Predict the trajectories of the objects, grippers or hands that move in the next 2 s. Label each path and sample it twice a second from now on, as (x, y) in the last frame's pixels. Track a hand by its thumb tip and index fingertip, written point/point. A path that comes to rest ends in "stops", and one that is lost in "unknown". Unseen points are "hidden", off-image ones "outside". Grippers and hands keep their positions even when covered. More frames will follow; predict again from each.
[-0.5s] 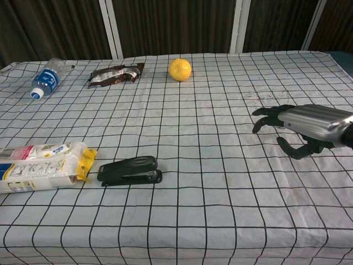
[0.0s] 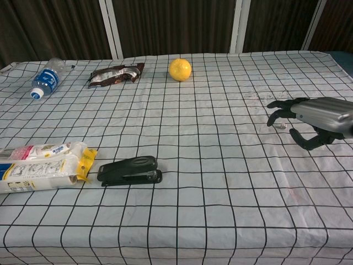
silver and black robot hand: (291, 130)/(269, 125) (309, 126)/(288, 124) (304, 127)/(283, 124) (307, 132)/(285, 128) (317, 131)/(293, 128)

